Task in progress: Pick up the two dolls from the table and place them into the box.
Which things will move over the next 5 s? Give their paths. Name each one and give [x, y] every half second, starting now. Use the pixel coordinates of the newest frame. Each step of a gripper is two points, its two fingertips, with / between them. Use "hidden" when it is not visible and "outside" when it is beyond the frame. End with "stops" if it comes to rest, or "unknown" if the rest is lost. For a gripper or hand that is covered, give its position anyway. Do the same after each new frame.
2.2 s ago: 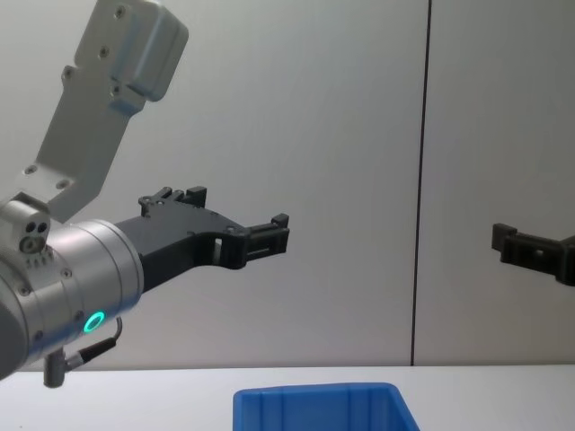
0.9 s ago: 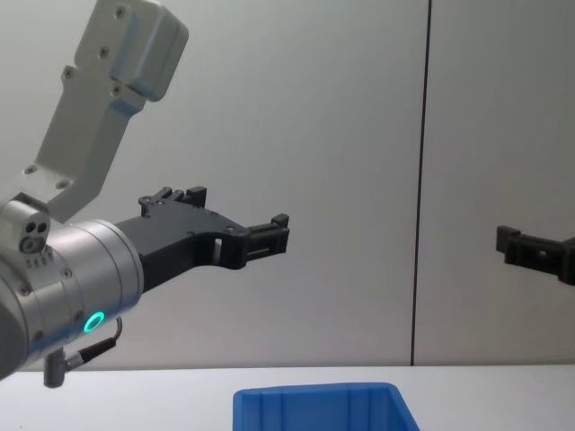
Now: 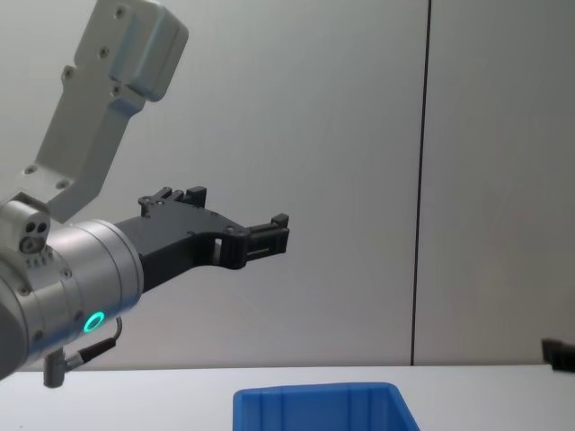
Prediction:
blue doll: hidden hidden hidden hidden hidden hidden [556, 403] [519, 345] [424, 334] hidden hidden
right gripper: [549, 351]/[573, 326] [572, 429]/[573, 405] outside outside outside outside [547, 408]/[568, 403] [500, 359]/[534, 344] [405, 349]/[440, 332] [410, 368]/[455, 345] [415, 387]/[471, 357]

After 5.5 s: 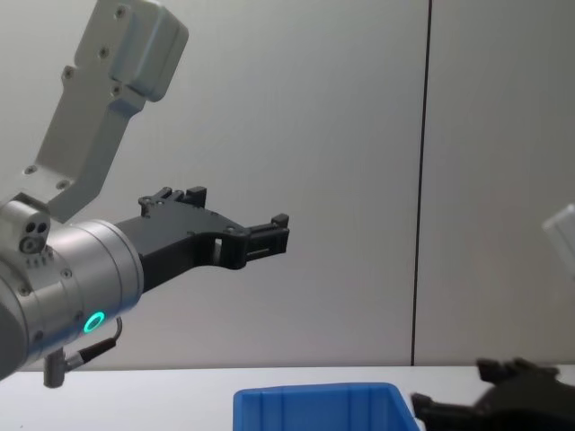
right gripper: [420, 406]/[486, 370] [523, 428]/[551, 398] outside outside outside outside outside [401, 361]/[438, 339] [392, 362]/[439, 336] [378, 363]/[440, 331] [429, 362]/[499, 335]

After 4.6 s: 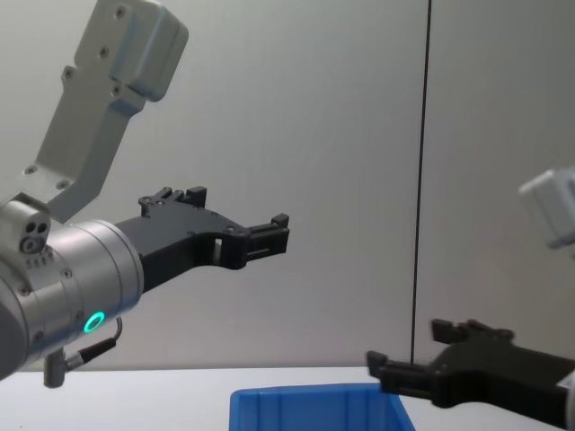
left gripper: [199, 196]/[282, 224] [199, 196]/[282, 224] [179, 214]/[262, 241] [155, 269]/[238, 291] [131, 325]/[215, 341] [121, 371]/[201, 382] [129, 402]/[203, 410] [132, 424]/[201, 429] [135, 429]/[201, 429] [146, 429]/[194, 429] [161, 429]/[182, 429]
right gripper: [375, 364]/[440, 330] [443, 362]/[514, 336] [469, 361]/[543, 337] [473, 361]/[547, 337] [477, 360]/[552, 337] stops

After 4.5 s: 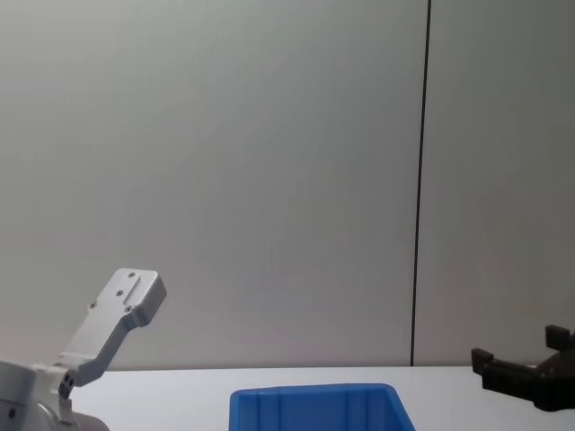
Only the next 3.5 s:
pink toy pig: hidden hidden [158, 395] [195, 326] [253, 335] [315, 426] hidden hidden
left gripper: [146, 429]/[194, 429] [161, 429]/[182, 429] [166, 391]/[183, 397] [200, 312]/[217, 320] [248, 266]/[275, 275] [298, 238]/[341, 248] [294, 239]/[349, 253] [290, 240]/[355, 258]

